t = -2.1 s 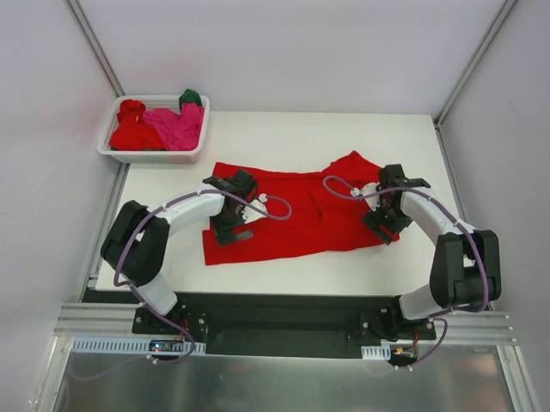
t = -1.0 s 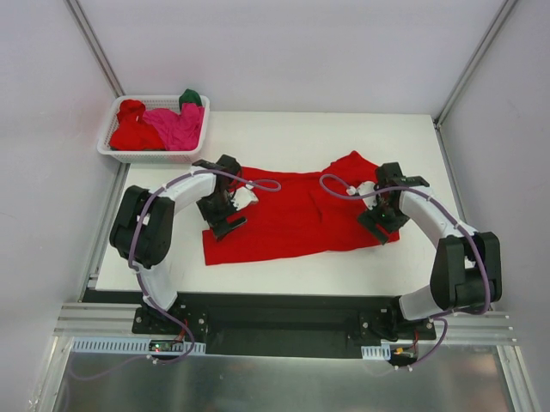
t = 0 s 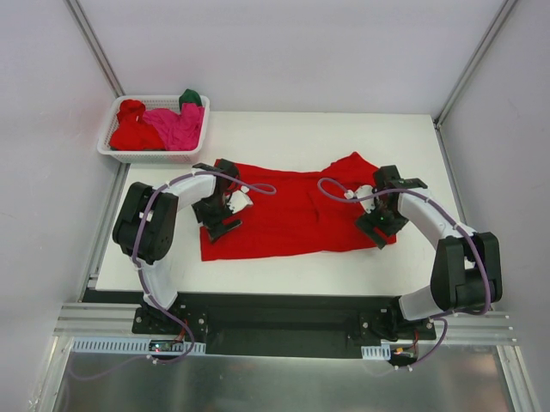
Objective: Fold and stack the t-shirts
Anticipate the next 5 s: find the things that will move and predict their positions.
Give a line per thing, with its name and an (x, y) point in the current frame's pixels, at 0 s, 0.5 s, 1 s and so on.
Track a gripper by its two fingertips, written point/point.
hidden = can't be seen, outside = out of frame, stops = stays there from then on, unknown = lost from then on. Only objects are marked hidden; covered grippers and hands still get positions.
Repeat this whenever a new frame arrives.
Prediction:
robot's left gripper: (201, 222)/(213, 242) (207, 218)/(217, 234) (200, 220)/(210, 234) (201, 224)/(208, 235) (203, 223)/(208, 229) (205, 226)/(206, 227) (213, 221)/(213, 222) (212, 221)/(213, 222) (210, 217)/(210, 218) (210, 213)/(211, 215) (200, 201)/(214, 226)

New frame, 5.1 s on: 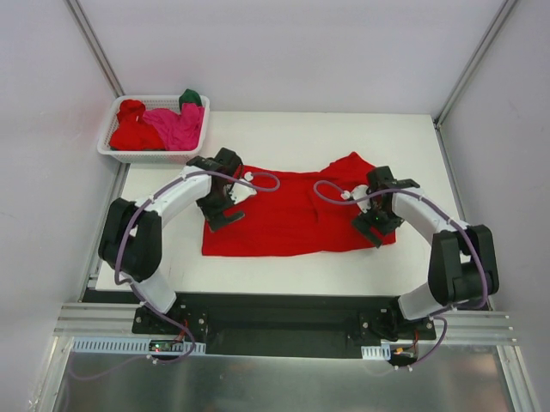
red t-shirt: (297, 209) (297, 209) (297, 209) (297, 209) (297, 209) (297, 209) (297, 209) (297, 209) (297, 209) (297, 212) (285, 214)
robot's left gripper: (201, 205)/(214, 230) (207, 227)/(220, 250) (200, 229)/(219, 247) (196, 231)/(220, 244) (202, 245)/(218, 251) (208, 247)/(209, 248) (207, 247)/(210, 248) (209, 247)/(210, 248) (208, 249)/(209, 249) (197, 250)/(198, 250) (183, 246)/(209, 255)
robot's right gripper: (377, 245)/(396, 225) (373, 229)/(395, 216) (374, 244)/(394, 234) (377, 244)/(393, 237) (379, 244)/(390, 239) (383, 241)/(385, 240) (376, 245)/(390, 239) (383, 240)/(384, 240) (387, 240)/(387, 240) (398, 241)/(398, 241) (394, 243)/(405, 240)

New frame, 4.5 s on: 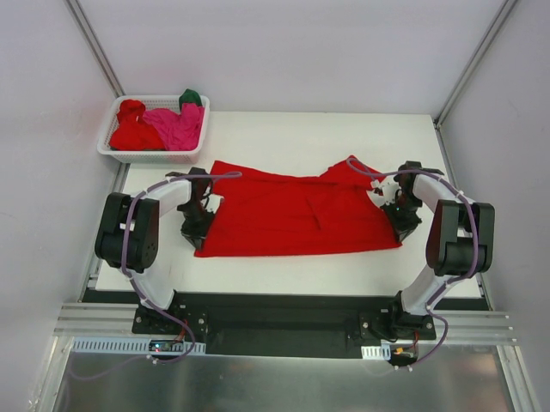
red t-shirt: (297, 212) (284, 214) stops
robot's left gripper: (197, 250)/(198, 250) (182, 245)/(208, 255) (178, 233)/(205, 244) (186, 217)/(212, 229) (211, 210)/(232, 224) (219, 185)/(239, 201) (223, 175)/(242, 192) (223, 167)/(234, 190) (223, 152)/(230, 177) (211, 174)/(224, 195) (210, 222)/(231, 235)
robot's right gripper: (398, 241)/(398, 241) (393, 244)/(407, 239) (391, 241)/(411, 233) (376, 233)/(396, 225) (367, 227)/(384, 216) (364, 201)/(381, 188) (360, 203)/(377, 189) (361, 196)/(374, 176) (362, 184)/(371, 168) (360, 205)/(369, 193) (362, 241)/(375, 232)

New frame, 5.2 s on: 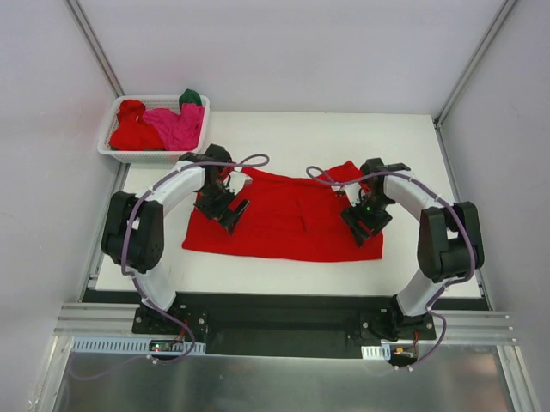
robot's left gripper: (211, 218)/(232, 233) (206, 211)/(225, 228) (209, 209)/(228, 226) (204, 226)/(223, 244) (207, 200)/(227, 219) (224, 186)/(243, 201) (238, 173)/(258, 189) (254, 182)/(272, 199) (254, 182)/(272, 199) (255, 182)/(273, 199) (261, 183)/(278, 200)
robot's right gripper: (359, 245)/(372, 235) (350, 234)/(364, 220) (350, 243)/(364, 230) (354, 252)/(370, 237) (352, 235)/(368, 219) (331, 223)/(345, 205) (319, 235)/(330, 215) (302, 251)/(308, 230) (293, 263)/(292, 242) (289, 256)/(292, 231) (289, 259)/(293, 235)

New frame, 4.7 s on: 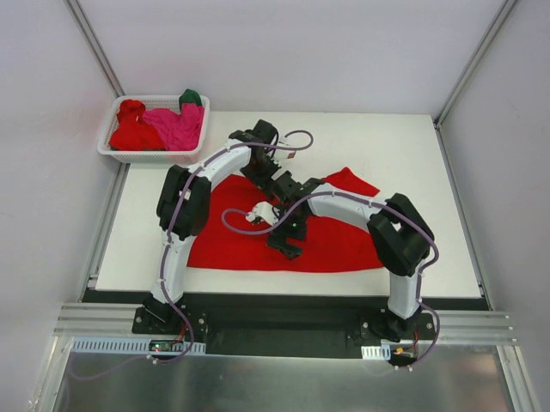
robot's left gripper: (256, 182)/(273, 199) (269, 183)/(285, 201) (269, 189)/(285, 207) (266, 187)/(282, 206) (267, 186)/(283, 205) (269, 180)/(284, 200) (284, 154)/(298, 178) (307, 173)/(317, 197) (290, 184)/(301, 207) (282, 188)/(294, 211) (276, 182)/(290, 204)
robot's right gripper: (289, 258)/(293, 234) (288, 260)/(292, 236) (287, 261)/(290, 237) (283, 263)/(285, 240) (283, 269)/(285, 248) (284, 258)/(289, 234) (296, 233)/(303, 207) (350, 248)/(359, 223) (351, 271)/(358, 249) (355, 281)/(361, 262) (360, 273)/(370, 255)

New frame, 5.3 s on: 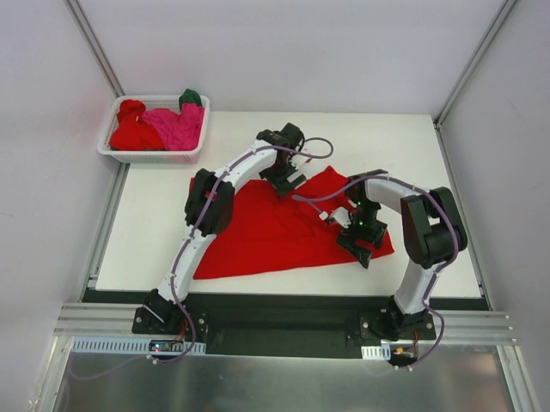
robot's left gripper: (262, 178)/(278, 198) (267, 176)/(284, 196) (237, 158)/(259, 180) (194, 209)/(216, 227) (189, 230)/(210, 247) (188, 241)/(209, 258) (192, 241)/(212, 259) (194, 240)/(213, 259) stops
robot's right gripper: (366, 267)/(377, 249) (358, 256)/(369, 238) (342, 214)/(354, 193) (336, 182)/(350, 160) (334, 190)/(347, 170) (336, 179)/(350, 159) (335, 162)/(349, 142) (327, 156)/(342, 136) (339, 190)/(352, 170) (344, 192)/(355, 172) (343, 185)/(352, 170)

